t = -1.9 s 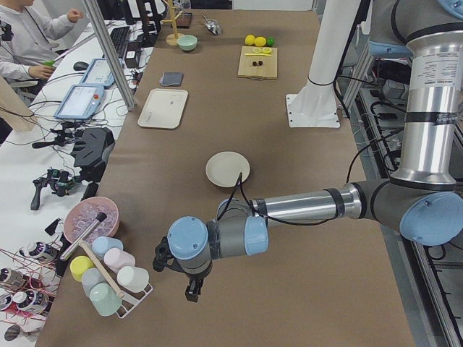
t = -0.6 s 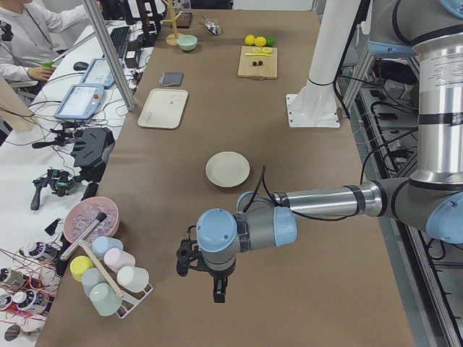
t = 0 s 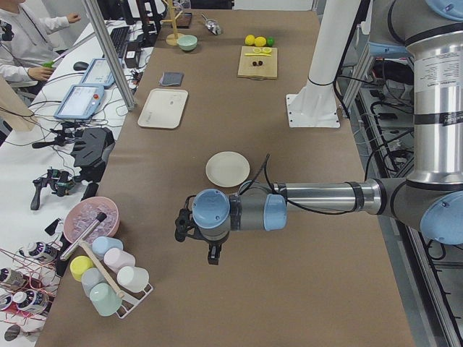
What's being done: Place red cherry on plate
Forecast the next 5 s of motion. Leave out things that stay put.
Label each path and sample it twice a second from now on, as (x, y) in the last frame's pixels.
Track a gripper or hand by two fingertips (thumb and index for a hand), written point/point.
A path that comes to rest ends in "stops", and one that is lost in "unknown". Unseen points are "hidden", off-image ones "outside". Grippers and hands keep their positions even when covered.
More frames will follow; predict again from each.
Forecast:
green-handled reacher stick: (78, 46) (66, 40) (54, 34) (53, 32) (64, 35) (75, 39) (77, 40) (74, 39) (73, 39) (79, 41) (82, 43)
hand on the left: (51, 68)/(54, 70) (46, 65)/(50, 69) (42, 63)/(46, 68) (42, 62)/(46, 67) (47, 63)/(51, 67) (51, 65)/(55, 67) (51, 64)/(55, 67) (47, 63)/(51, 67) (46, 62)/(50, 67) (53, 62)/(58, 67) (57, 62)/(62, 69)
hand on the right: (76, 15)/(81, 18) (66, 12)/(71, 16) (55, 10)/(60, 13) (54, 11)/(59, 15) (66, 19)/(72, 23) (78, 26)/(84, 31) (81, 29)/(87, 33) (77, 27)/(83, 30) (75, 27)/(82, 30) (80, 31)/(86, 34) (81, 31)/(86, 35)
robot's left gripper: (216, 256)/(220, 228) (212, 212)/(215, 187) (211, 192)/(218, 170) (218, 189)/(226, 168) (222, 200)/(229, 179) (224, 200)/(231, 181) (220, 196)/(226, 177) (220, 191)/(226, 173) (222, 193)/(226, 178) (223, 193)/(227, 181) (225, 184)/(226, 183)

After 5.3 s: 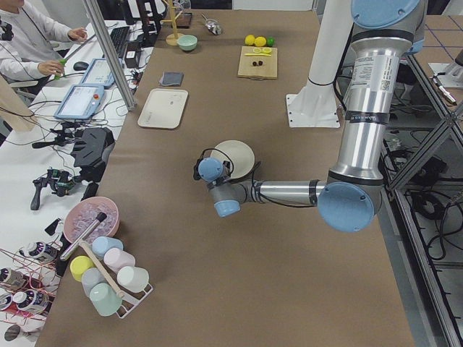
round cream plate: (232, 159) (228, 132) (227, 111) (234, 108) (240, 104) (241, 107) (239, 110) stops
hand on the left: (59, 62)/(64, 70) (61, 60)/(65, 65) (58, 52)/(62, 55) (44, 31)/(48, 31) (30, 10)/(34, 8) (43, 24)/(49, 25) (61, 47)/(68, 51) (63, 53)/(68, 56) (64, 54)/(69, 57) (50, 38)/(56, 39) (31, 14)/(38, 14)
hand on the right: (81, 30)/(86, 35) (70, 40)/(75, 45) (62, 47)/(67, 52) stops
robot's left gripper: (227, 179)/(227, 178) (225, 156)/(226, 155) (222, 124)/(222, 123) (237, 111)/(238, 111) (240, 114)/(240, 113) (235, 123)/(235, 122) (233, 125)/(234, 120) (222, 121)/(224, 106) (206, 140)/(208, 122) (199, 187)/(201, 165) (200, 214)/(202, 190)
robot's right gripper: (232, 2)/outside (232, 2)/outside (230, 2)/outside (228, 1)/outside outside outside outside outside (221, 8)/(220, 2) (226, 23)/(224, 17) (244, 20)/(242, 14)

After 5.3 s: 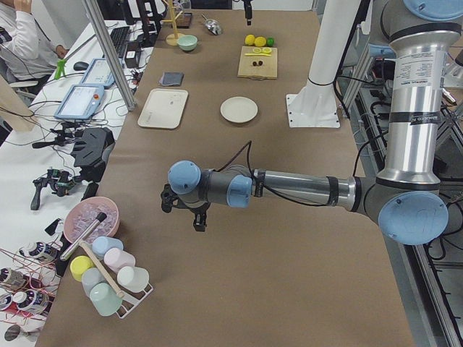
dark red cherry: (255, 64) (255, 64) (255, 64) (255, 64) (255, 64) (255, 64) (255, 64) (251, 61) (242, 50) (237, 52) (243, 76)
dark red cherry: (260, 63) (260, 63) (260, 63) (260, 63) (260, 63) (260, 63) (260, 63) (257, 57) (249, 44) (244, 45) (251, 70)
hand on the left: (20, 1)/(28, 0) (20, 1)/(26, 0) (22, 2)/(28, 0) (28, 7)/(34, 5) (39, 17)/(46, 17) (43, 21)/(50, 23) (45, 24)/(52, 25) (55, 38)/(62, 40) (63, 49)/(69, 53) (64, 52)/(72, 57) (64, 52)/(72, 57)
robot's left gripper: (204, 225)/(206, 201) (205, 227)/(207, 203) (205, 226)/(207, 202) (207, 225)/(208, 201) (210, 221)/(211, 197) (213, 218)/(214, 194) (214, 219)/(215, 195) (215, 219)/(216, 194) (214, 214)/(215, 190) (214, 210)/(215, 186) (217, 214)/(217, 190)
robot's right gripper: (249, 24)/(247, 18) (255, 37)/(253, 29) (257, 56)/(255, 48) (259, 66)/(257, 58) (261, 65)/(260, 58) (262, 65)/(261, 61) (262, 64)/(262, 63) (261, 61)/(261, 59) (249, 42)/(248, 41) (241, 38)/(240, 36) (249, 66)/(249, 65)

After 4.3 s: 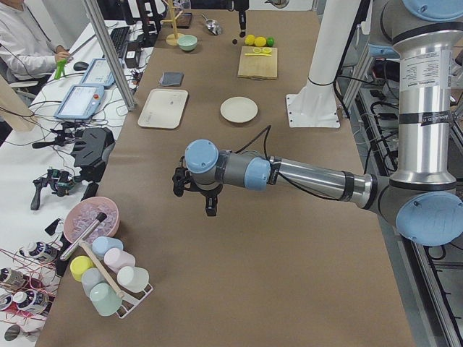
dark red cherry: (234, 41) (241, 66) (245, 86) (242, 96) (239, 107) (238, 113) stops
dark red cherry: (242, 35) (248, 59) (252, 80) (250, 92) (247, 103) (246, 111) stops
robot's left gripper: (214, 211)/(215, 187) (215, 213)/(216, 188) (221, 217)/(221, 192) (230, 221)/(229, 196) (232, 223)/(231, 198) (233, 223)/(232, 199) (233, 222)/(231, 198) (232, 225)/(231, 200) (232, 238)/(233, 211) (230, 246)/(232, 219) (215, 241)/(218, 215)
robot's right gripper: (243, 35)/(243, 34) (245, 52)/(244, 50) (253, 84)/(253, 83) (254, 99)/(254, 98) (248, 107)/(248, 105) (243, 111)/(243, 106) (241, 98)/(240, 89) (225, 52)/(224, 44) (221, 19)/(220, 12) (227, 6)/outside (228, 5)/outside

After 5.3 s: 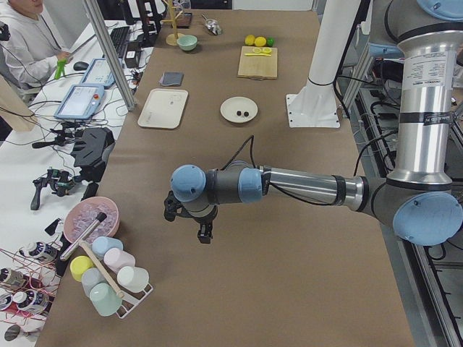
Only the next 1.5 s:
hand on the left: (65, 52)/(72, 56) (57, 58)/(62, 62) (51, 60)/(55, 64) (49, 53)/(55, 58)
hand on the right: (64, 50)/(68, 53) (56, 30)/(55, 30) (47, 14)/(44, 12) (39, 7)/(37, 4)
robot's left gripper: (210, 237)/(214, 211) (207, 236)/(211, 211) (202, 246)/(207, 221) (218, 262)/(222, 235)
robot's right gripper: (228, 6)/(226, 1) (227, 7)/(225, 2) (228, 9)/(226, 4) (236, 11)/(233, 6)

